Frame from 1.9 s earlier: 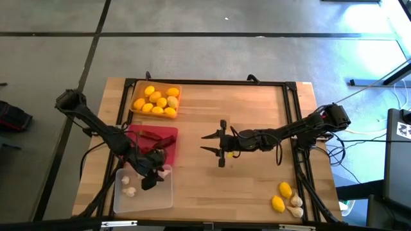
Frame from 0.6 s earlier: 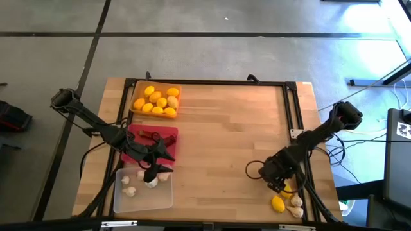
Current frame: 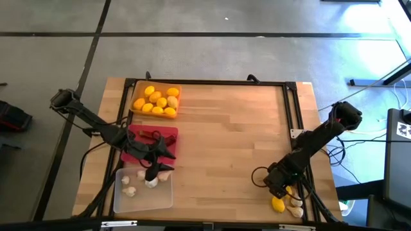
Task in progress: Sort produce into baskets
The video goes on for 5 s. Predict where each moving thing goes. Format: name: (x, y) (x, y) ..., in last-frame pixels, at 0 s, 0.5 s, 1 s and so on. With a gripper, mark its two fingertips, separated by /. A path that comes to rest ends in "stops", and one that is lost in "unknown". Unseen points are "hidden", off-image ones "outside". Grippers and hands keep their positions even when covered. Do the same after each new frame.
yellow lemon: (285, 189) hidden hidden hidden hidden (212, 134) (206, 133) (201, 131) (200, 126) (200, 125) (194, 117)
robot's left gripper: (176, 159)/(174, 169) (177, 157)/(175, 167) (177, 157)/(175, 167) (184, 143)/(183, 154) (189, 135)/(189, 146) (198, 136)/(199, 146) (200, 130)/(202, 142) (198, 127)/(200, 140) (198, 122)/(202, 134) (197, 121)/(201, 130) (196, 118)/(200, 126)
robot's right gripper: (284, 194)/(293, 186) (283, 193)/(291, 184) (283, 187)/(287, 181) (250, 156)/(253, 149) (224, 139)/(226, 131) (210, 138)/(212, 129) (203, 137)/(206, 128) (200, 135)/(203, 126) (198, 133)/(201, 124) (198, 132)/(202, 124) (204, 132)/(210, 118)

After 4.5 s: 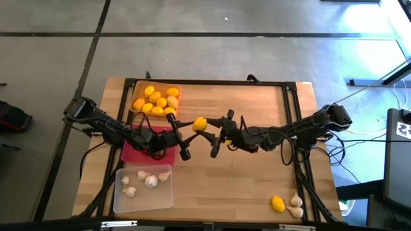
yellow lemon: (200, 125) (194, 117) (189, 109) (184, 101) hidden hidden hidden hidden (151, 99) stops
robot's left gripper: (197, 121)/(201, 130) (196, 118)/(200, 126) (194, 112)/(198, 119) (182, 102)/(187, 108) (153, 95)/(159, 99) (145, 93)/(152, 97) (144, 93)/(153, 98) (162, 100)/(170, 106) (167, 107)/(174, 115) stops
robot's right gripper: (198, 132)/(202, 124) (204, 132)/(210, 118) (232, 138)/(238, 126) (236, 137)/(243, 125) (235, 138)/(241, 127) (235, 139)/(241, 127) (234, 139)/(241, 127) (237, 143)/(242, 131) (262, 180)/(267, 168) (273, 204)/(281, 194) (276, 209)/(285, 200)

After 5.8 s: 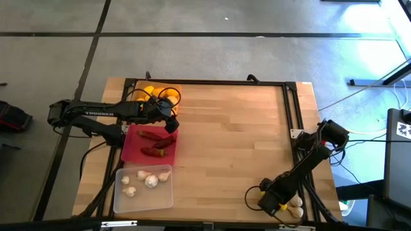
yellow lemon: (281, 203) (263, 165) (246, 142) (233, 142) (219, 142) (218, 140) (217, 139) (200, 126) (180, 110) (162, 98) hidden
robot's left gripper: (170, 107)/(177, 116) (179, 109)/(185, 118) (193, 117)/(196, 127) (199, 119)/(202, 132) (212, 129)/(210, 143) (221, 132)/(219, 147) (221, 135)/(219, 144) (213, 128)/(214, 137) (183, 107)/(188, 115) (154, 91)/(161, 96) (146, 91)/(154, 94)
robot's right gripper: (277, 205)/(282, 198) (261, 173)/(265, 166) (239, 143)/(243, 134) (223, 143)/(225, 133) (213, 145)/(215, 135) (211, 147)/(212, 136) (211, 149)/(213, 135) (225, 152)/(231, 136) (230, 148)/(236, 133) stops

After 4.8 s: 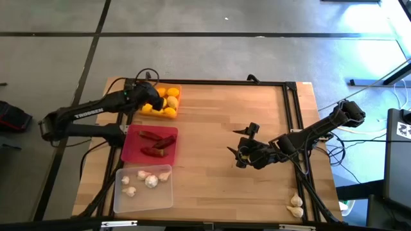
white garlic bulb: (296, 201) (296, 201) (296, 201) (296, 201) (296, 201) (296, 200) (297, 200) hidden hidden (247, 146) (240, 137)
robot's left gripper: (146, 90)/(154, 93) (146, 93)/(153, 97) (145, 95)/(155, 100) (159, 97)/(168, 104) (162, 98)/(170, 105) (162, 98)/(170, 105) (162, 98)/(170, 105) (163, 97)/(172, 105) (163, 97)/(172, 104) (184, 107)/(189, 116) (199, 112)/(202, 121)
robot's right gripper: (228, 147)/(233, 132) (228, 147)/(233, 132) (228, 147)/(233, 132) (246, 172)/(249, 158) (279, 198)/(284, 184) (289, 205)/(293, 191) (297, 203)/(300, 190) (290, 190)/(290, 186) (269, 170)/(269, 165) (249, 146)/(249, 142) (242, 133)/(242, 130)

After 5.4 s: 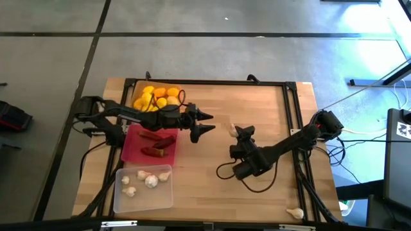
white garlic bulb: (234, 131) (232, 131) (231, 132) (230, 132) (230, 132) (222, 134) (194, 157) hidden hidden hidden hidden
robot's left gripper: (212, 118)/(214, 127) (225, 120)/(227, 129) (228, 119)/(230, 128) (229, 125)/(229, 128) (229, 127)/(229, 127) (223, 128)/(223, 129) (197, 154)/(197, 154) (176, 171)/(176, 172) (164, 168)/(164, 169) (161, 167)/(161, 168) (162, 165)/(162, 172)
robot's right gripper: (236, 130)/(236, 127) (234, 130)/(235, 127) (232, 130)/(232, 127) (232, 130)/(232, 127) (232, 132)/(232, 127) (242, 138)/(242, 130) (250, 142)/(251, 136) stops

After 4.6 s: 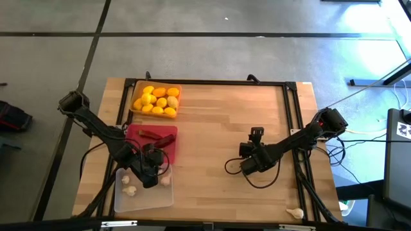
white garlic bulb: (296, 213) (296, 213) (296, 213) (296, 213) (296, 213) (296, 213) (296, 213) (296, 211) hidden (250, 154) (231, 152)
robot's left gripper: (161, 166)/(161, 169) (163, 165)/(163, 173) (173, 159)/(173, 167) (177, 155)/(177, 163) (178, 154)/(178, 162) (178, 153)/(178, 161) (178, 153)/(178, 161) (178, 153)/(178, 161) (180, 154)/(180, 162) (185, 149)/(185, 157) (197, 144)/(197, 155)
robot's right gripper: (248, 141)/(249, 135) (248, 141)/(249, 135) (253, 149)/(254, 143) (269, 174)/(270, 167) (283, 201)/(288, 194) (286, 218)/(291, 209) (289, 215)/(292, 208) (291, 209)/(291, 208) (273, 186)/(273, 185) (250, 155)/(250, 155) (227, 148)/(227, 147)

